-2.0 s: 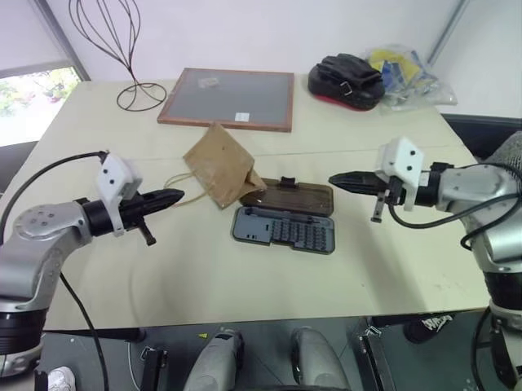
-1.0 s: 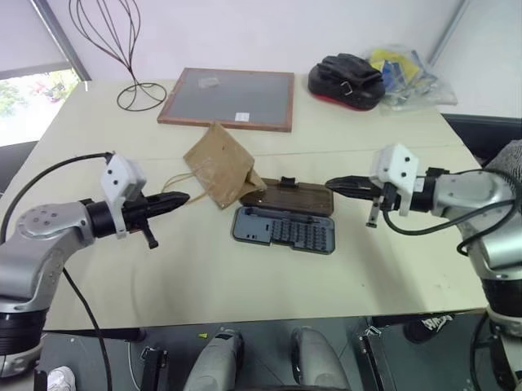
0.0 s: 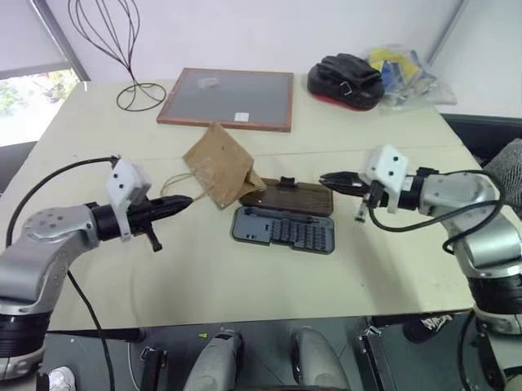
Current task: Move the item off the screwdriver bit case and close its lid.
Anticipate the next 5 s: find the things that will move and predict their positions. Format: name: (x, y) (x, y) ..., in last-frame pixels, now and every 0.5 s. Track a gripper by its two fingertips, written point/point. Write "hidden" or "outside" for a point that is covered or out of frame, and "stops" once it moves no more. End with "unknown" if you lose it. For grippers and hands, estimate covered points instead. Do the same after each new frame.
brown paper bag: (221, 165) (221, 165) (221, 165) (225, 158) (276, 142) (400, 145) (434, 174) stops
left gripper: (193, 199)/(192, 202) (191, 192)/(189, 195) (188, 191)/(186, 195) (185, 194)/(184, 197) (187, 193)/(185, 197) (193, 194)/(191, 198) (197, 192)/(196, 195) stops
right gripper: (319, 182)/(321, 176) (261, 155)/(291, 137) (229, 171)/(258, 156) (251, 167)/(255, 162) (301, 144)/(305, 136) (425, 142)/(431, 140) (453, 182)/(465, 179) (458, 206)/(517, 209) (382, 160)/(432, 148) (313, 181)/(340, 163) (301, 187)/(318, 176)

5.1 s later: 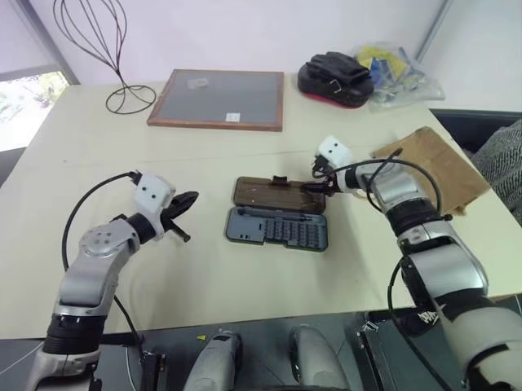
screwdriver bit case: (284, 215) (267, 195) (258, 213) (247, 230) (247, 234) stops
left gripper: (198, 193)/(197, 196) (197, 191)/(196, 195) (195, 188)/(194, 192) (194, 184)/(193, 188) (194, 183)/(193, 187) (197, 185)/(196, 189) (217, 238)/(215, 241) (222, 251)/(220, 254) stops
right gripper: (301, 187)/(317, 179) (307, 183)/(310, 180) (291, 187)/(293, 184) (269, 191)/(270, 188) (268, 195)/(269, 192) (279, 205)/(271, 173) (277, 193)/(282, 160) (271, 198)/(280, 168) (264, 203)/(276, 179) (264, 206)/(274, 188) (268, 203)/(272, 200)

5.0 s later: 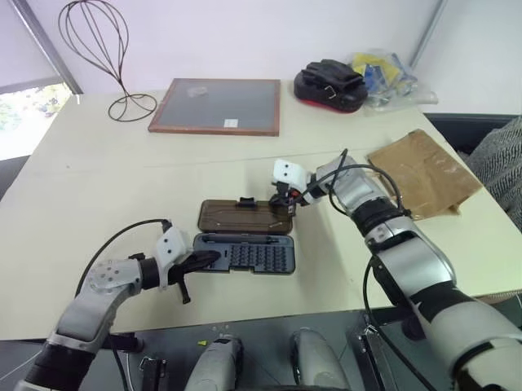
screwdriver bit case: (245, 236) (244, 232) (242, 228) (236, 230) (235, 229) (234, 229) (238, 229) (242, 229) (244, 248) stops
left gripper: (220, 253)/(219, 257) (215, 243)/(214, 247) (216, 230)/(215, 233) (219, 203)/(217, 207) (207, 198)/(206, 202) (199, 195)/(197, 199) (202, 196)/(200, 199) (205, 196)/(203, 199) (207, 216)/(206, 218) (192, 200)/(190, 203) (226, 198)/(224, 200)
right gripper: (268, 203)/(272, 200) (267, 195)/(268, 192) (269, 189)/(269, 186) (262, 191)/(262, 188) (261, 191)/(261, 188) (260, 191)/(260, 188) (293, 206)/(298, 185) (326, 222)/(335, 182) (319, 223)/(334, 187) (298, 208)/(312, 183) (269, 237)/(274, 227)

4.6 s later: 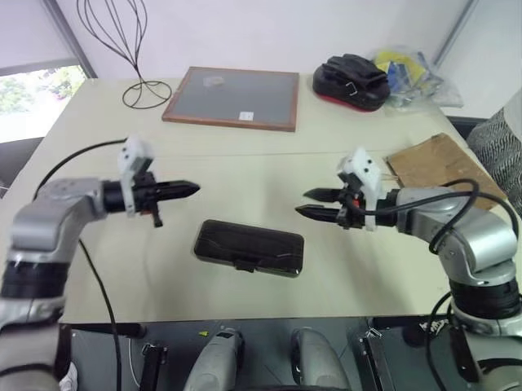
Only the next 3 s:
left gripper: (200, 187)/(198, 190) (232, 200)/(230, 203) (264, 214)/(262, 216) (262, 225)/(260, 227) (259, 220)/(257, 223) (257, 207)/(255, 209) (249, 187)/(247, 189)
right gripper: (294, 209)/(303, 195) (262, 244)/(267, 235) (230, 279)/(232, 275) (236, 271)/(238, 267) (247, 267)/(249, 263) (260, 266)/(263, 263) (275, 268)/(277, 265)

